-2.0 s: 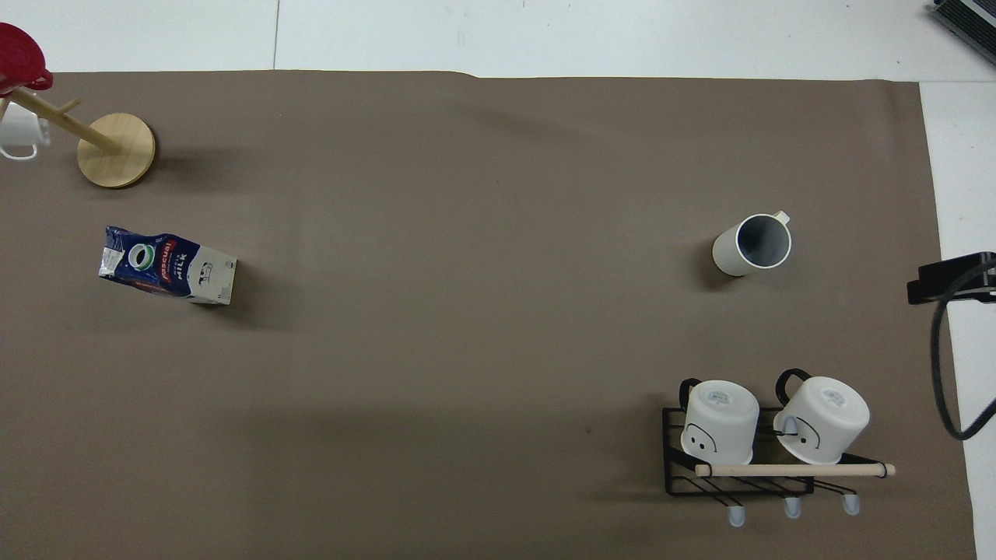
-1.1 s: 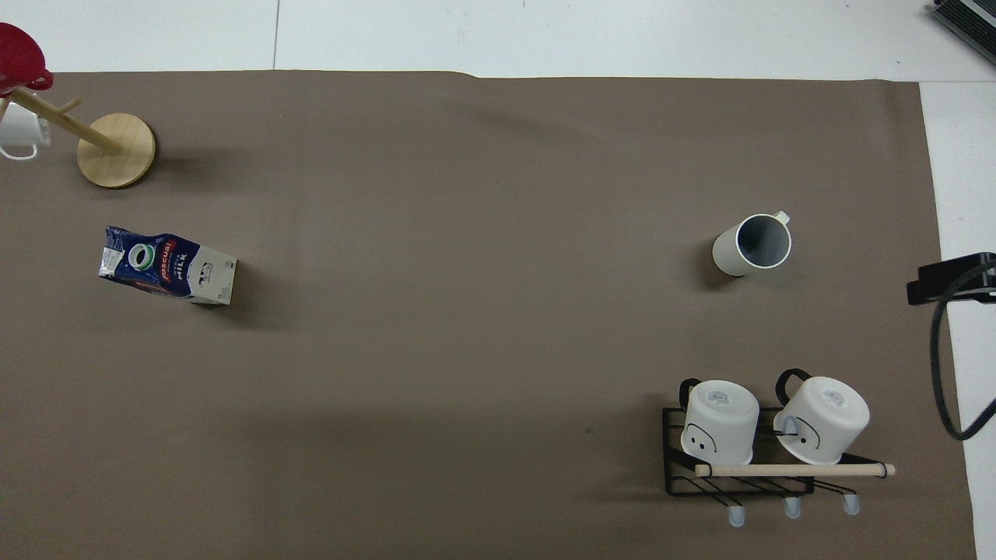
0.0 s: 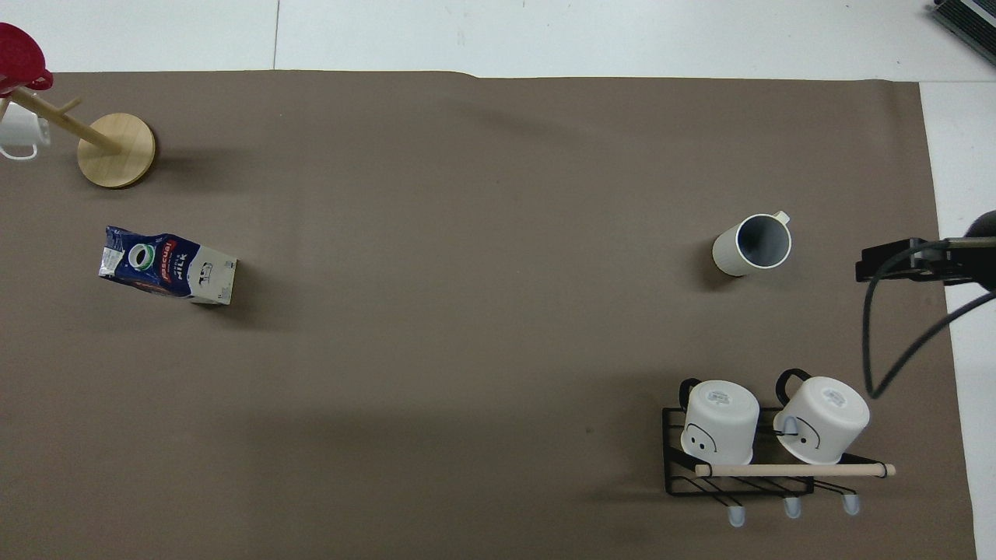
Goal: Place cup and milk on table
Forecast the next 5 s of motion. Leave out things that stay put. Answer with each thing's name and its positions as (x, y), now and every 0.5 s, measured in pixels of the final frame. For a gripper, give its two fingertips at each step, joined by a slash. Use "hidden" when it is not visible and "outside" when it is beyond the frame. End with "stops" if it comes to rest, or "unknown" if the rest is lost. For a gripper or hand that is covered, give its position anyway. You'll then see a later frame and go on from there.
robot's right gripper: (948, 275)/(865, 271) (827, 253)/(760, 251) (781, 256)/(722, 257) (765, 252)/(710, 256) (734, 255)/(721, 256) (729, 250)/(726, 250) (667, 257)/(664, 258) (574, 284)/(571, 285) (522, 298)/(519, 299) (502, 302)/(499, 303) (500, 304)/(498, 304)

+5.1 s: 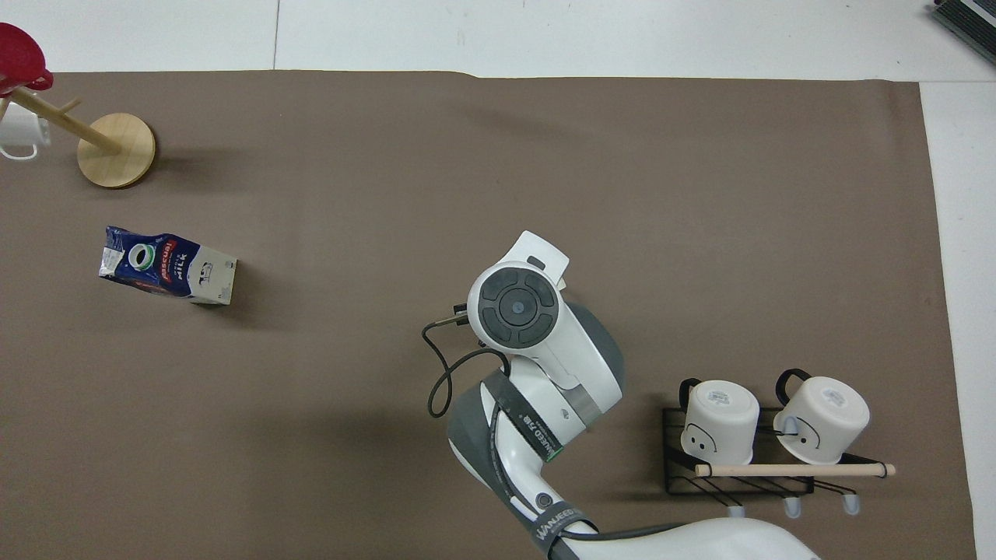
robot's left gripper: outside outside outside outside outside outside (72, 234)/outside (106, 231)/(27, 224) (144, 245)/(73, 236) (159, 253)/(91, 244) (168, 255)/(105, 246)
robot's right gripper: (500, 304)/(497, 305) (508, 304)/(488, 309) (532, 290)/(473, 305) (620, 263)/(551, 270) (750, 267)/(675, 264) (855, 274)/(775, 262) (955, 279)/(868, 266) outside/(904, 284) outside/(938, 304) stops

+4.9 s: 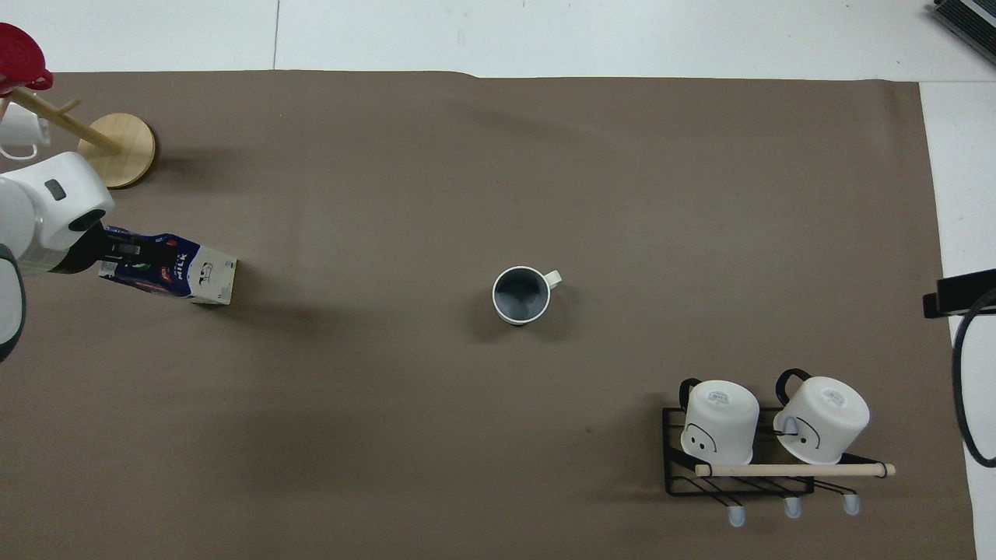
blue and white milk carton: (168, 266) (168, 266) (163, 255) (203, 234) (309, 239) (419, 261) (444, 274) stops
robot's left gripper: (167, 254)/(100, 244) (158, 253)/(123, 248) (151, 244)/(119, 239) (195, 223)/(162, 219) (317, 212)/(284, 215) (424, 241)/(393, 245) (451, 256)/(420, 258) (468, 258)/(406, 263) (393, 225)/(321, 236) (247, 228)/(165, 234) (53, 226)/outside

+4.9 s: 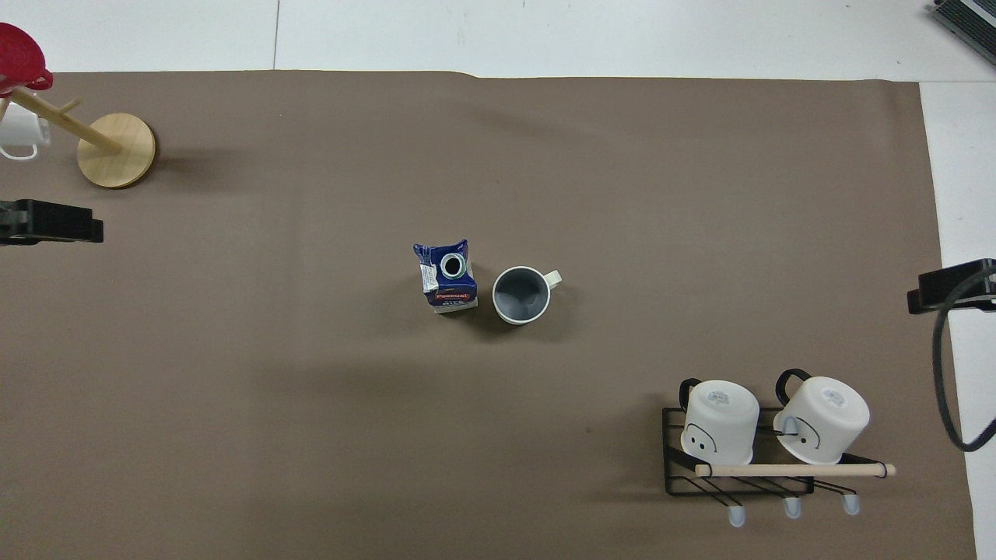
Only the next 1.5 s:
robot's left gripper: (89, 228)/outside (45, 227)/outside (48, 225)/outside (54, 231)/outside
robot's right gripper: outside/(917, 302) outside/(909, 289) outside/(902, 289) outside/(913, 293)

